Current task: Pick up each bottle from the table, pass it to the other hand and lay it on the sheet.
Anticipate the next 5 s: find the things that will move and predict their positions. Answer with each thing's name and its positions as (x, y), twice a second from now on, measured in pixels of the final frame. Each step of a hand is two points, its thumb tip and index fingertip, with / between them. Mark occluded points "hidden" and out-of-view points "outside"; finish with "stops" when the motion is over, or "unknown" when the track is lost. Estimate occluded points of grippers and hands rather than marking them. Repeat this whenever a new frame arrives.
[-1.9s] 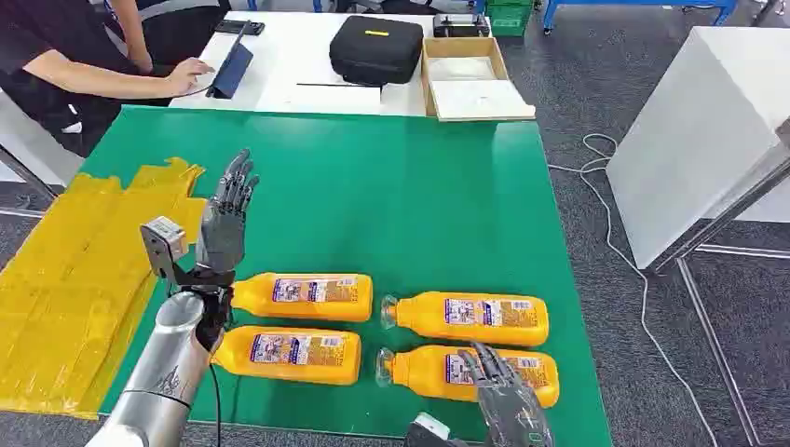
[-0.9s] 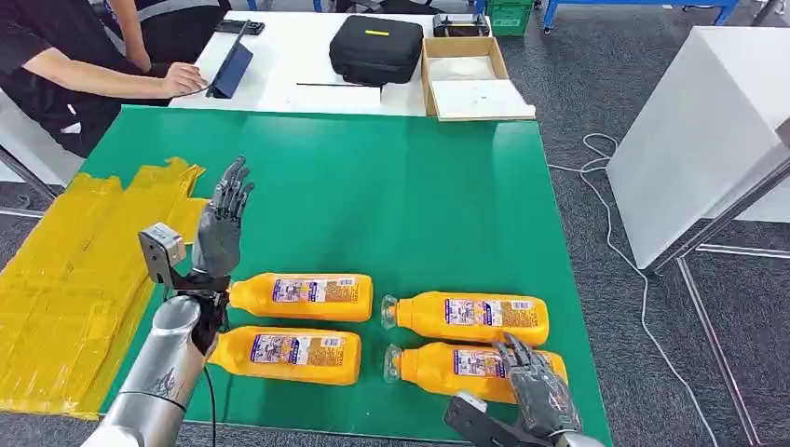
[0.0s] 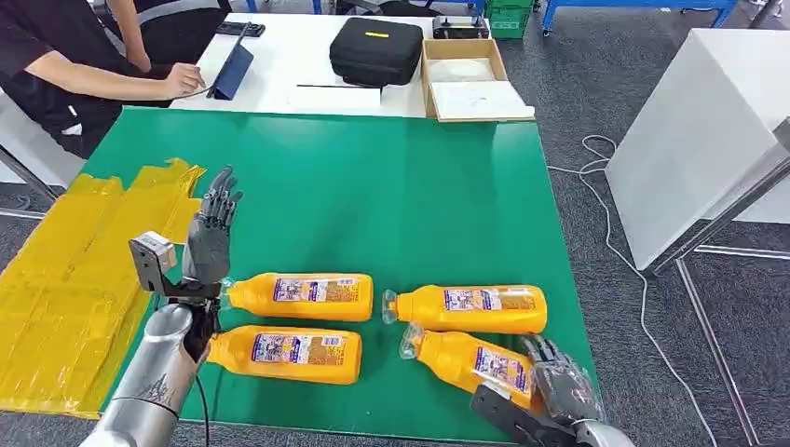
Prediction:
orange juice bottle: (480, 367) (476, 364) (460, 359) (429, 251) (398, 142) (327, 128) (273, 158) (257, 171) (248, 180) (249, 189) (249, 197)
left robot hand: (223, 219)/(230, 167) (222, 219)/(228, 168) (223, 219)/(228, 168) (247, 224)/(241, 162) (270, 229)/(254, 156) (293, 217)/(267, 147) (296, 207)/(274, 133) (282, 201)/(275, 126) (267, 191)/(274, 126) (267, 198)/(269, 150) (265, 204)/(264, 167)
right robot hand: (506, 407)/(525, 338) (505, 405)/(520, 353) (491, 398)/(499, 347) (458, 302)/(475, 246) (424, 207)/(451, 145) (364, 196)/(389, 132) (318, 226)/(336, 161) (303, 236)/(320, 173) (296, 240)/(311, 179) (299, 247)/(312, 185) (299, 253)/(312, 192)

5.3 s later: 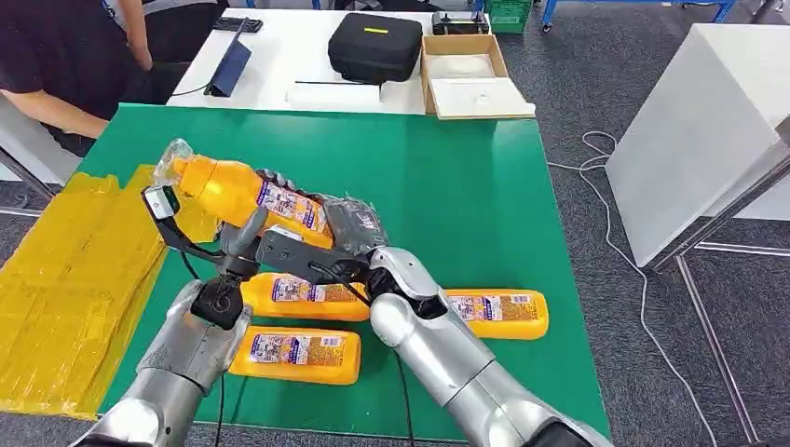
orange juice bottle: (248, 201) (223, 201) (207, 171) (159, 166) (111, 162) (107, 207) (122, 245) (122, 267) (125, 260) (115, 251) (38, 240)
left robot hand: (263, 209)/(263, 172) (205, 201)/(215, 163) (222, 173)/(203, 136) (190, 177)/(169, 130) (158, 180)/(136, 125) (155, 227)/(143, 176) (163, 264)/(156, 216) (156, 288)/(144, 235) (124, 275)/(101, 231) (37, 225)/(10, 232) outside
right robot hand: (298, 256)/(312, 196) (358, 251)/(368, 186) (401, 240)/(413, 171) (397, 243)/(410, 179) (394, 247)/(406, 186) (383, 259)/(395, 196) (375, 269)/(385, 204) (366, 275)/(374, 207) (365, 274)/(372, 208) (384, 281)/(392, 221) (447, 304)/(455, 247)
human hand: outside outside outside outside outside outside outside outside (87, 95)/(106, 107) (53, 204)/(25, 225) (26, 211)/(7, 233)

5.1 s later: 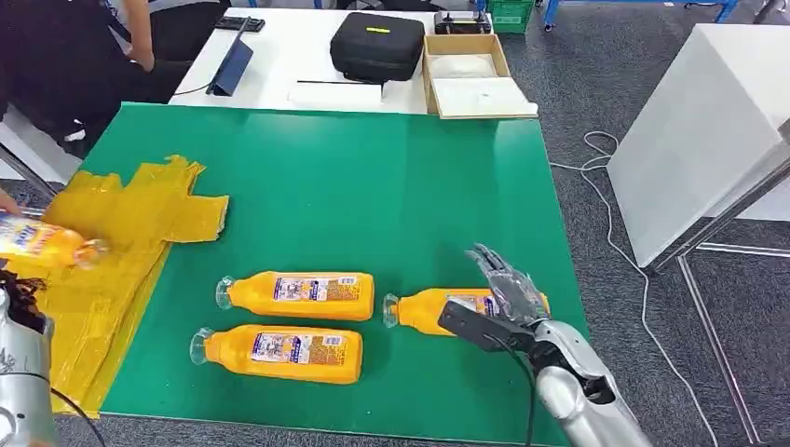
orange juice bottle: (22, 238) (10, 120) (150, 86) (188, 77) stops
orange juice bottle: (469, 314) (472, 315) (475, 312) (473, 303) (434, 198) (367, 120) (225, 139) (240, 145) (256, 150) (246, 154) (228, 155)
left robot hand: outside outside outside outside outside (126, 171)/(96, 131) (202, 161)/(168, 118) (225, 154)/(194, 104) (248, 146)/(220, 90) (243, 145)/(222, 87) (224, 143)/(210, 91)
right robot hand: (459, 309)/(468, 252) (490, 338)/(497, 286) (503, 337)/(510, 289) (500, 327)/(509, 282) (472, 241)/(483, 183) (419, 178)/(430, 111) (297, 204)/(305, 136) (302, 211)/(315, 147) (307, 218)/(325, 158) (296, 220)/(317, 165) (283, 222)/(301, 169)
human hand: (21, 212)/(4, 235) (35, 100)/(49, 144) (152, 97)/(169, 132) (140, 63)/(148, 70) outside outside outside outside outside outside outside

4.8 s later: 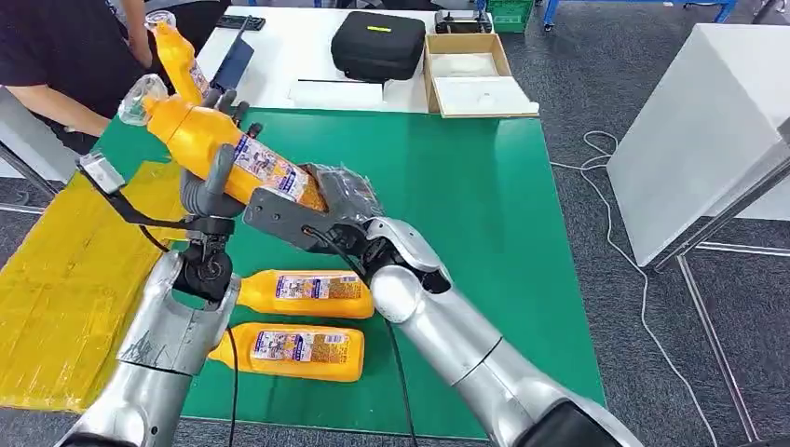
orange juice bottle: (231, 156) (223, 154) (214, 153) (144, 150) (96, 173) (95, 207) (113, 247) (102, 265) (104, 266) (106, 272) (106, 273)
left robot hand: (228, 147)/(214, 90) (218, 138)/(204, 92) (207, 128)/(195, 93) (145, 121)/(117, 96) (122, 159)/(87, 123) (150, 214)/(127, 156) (168, 251)/(155, 199) (157, 269)/(139, 219) (146, 289)/(113, 234) (113, 309)/(84, 254) (48, 298)/(22, 257)
right robot hand: (284, 220)/(304, 167) (282, 225)/(297, 171) (281, 230)/(291, 176) (298, 238)/(308, 184) (311, 249)/(320, 197) (319, 258)/(328, 207) (320, 270)/(328, 218) (303, 286)/(309, 228) (277, 322)/(276, 253) (257, 357)/(254, 275) (273, 358)/(266, 269)
human hand: outside outside outside outside outside outside outside outside outside (82, 122)/(84, 136) (73, 231)/(53, 258)

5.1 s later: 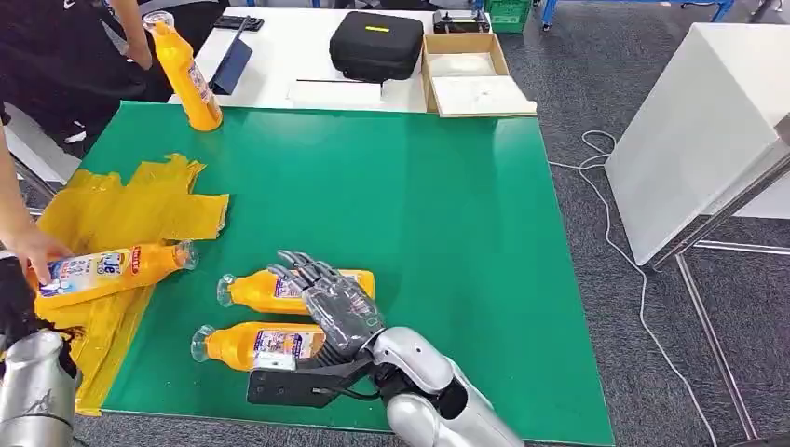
orange juice bottle: (106, 273) hidden (18, 94) (56, 95) (103, 98) (150, 100) (159, 100) stops
orange juice bottle: (280, 353) (280, 353) (280, 353) (282, 351) (284, 347) (286, 344) (284, 342) (275, 322) (268, 237) (279, 162) (260, 145)
left robot hand: (35, 296)/(10, 258) (16, 262)/(0, 242) (25, 248)/(0, 228) outside outside outside outside outside (48, 214)/(19, 178) (158, 206)/(127, 153) (228, 192)/(208, 137)
right robot hand: (276, 358)/(268, 268) (303, 356)/(302, 273) (296, 374)/(299, 305) (298, 377)/(295, 315) (303, 375)/(291, 318) (308, 373)/(287, 322) (303, 371)/(286, 321) (288, 351)/(285, 301) (301, 283)/(298, 223) (316, 235)/(313, 156) (297, 221)/(299, 141)
human hand: (72, 253)/(47, 283) outside (31, 89)/(70, 138) outside outside outside outside outside outside outside outside

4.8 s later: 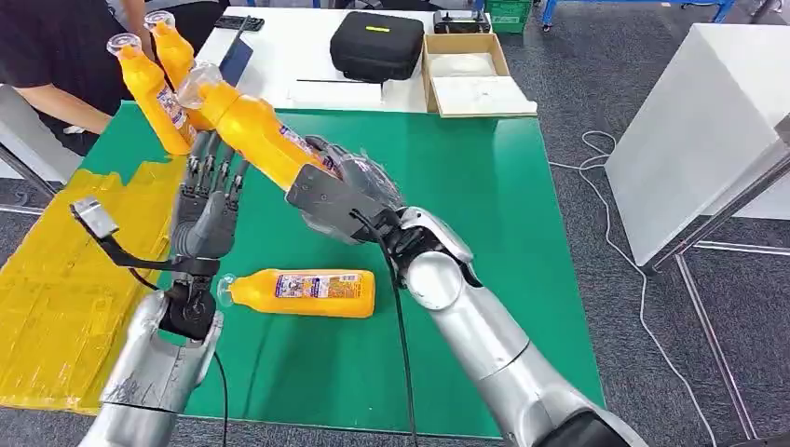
orange juice bottle: (267, 141) (249, 152) (232, 179) (239, 200) (242, 206) (245, 209) (246, 210) (223, 183) (216, 174) (146, 161) (127, 192)
left robot hand: (220, 194)/(201, 133) (241, 189)/(217, 143) (242, 183)/(241, 127) (251, 199)/(246, 140) (250, 203)/(248, 155) (252, 206)/(252, 162) (249, 202)/(249, 161) (210, 165)/(221, 144) (219, 159)/(207, 137) (187, 174)/(166, 114) (175, 204)/(157, 144)
right robot hand: (304, 219)/(305, 137) (288, 223)/(290, 146) (269, 245)/(272, 172) (275, 264)/(276, 191) (275, 268)/(275, 198) (276, 268)/(275, 201) (280, 274)/(283, 205) (338, 263)/(348, 207) (348, 261)/(358, 205) (351, 281)/(361, 226) (348, 297)/(357, 240)

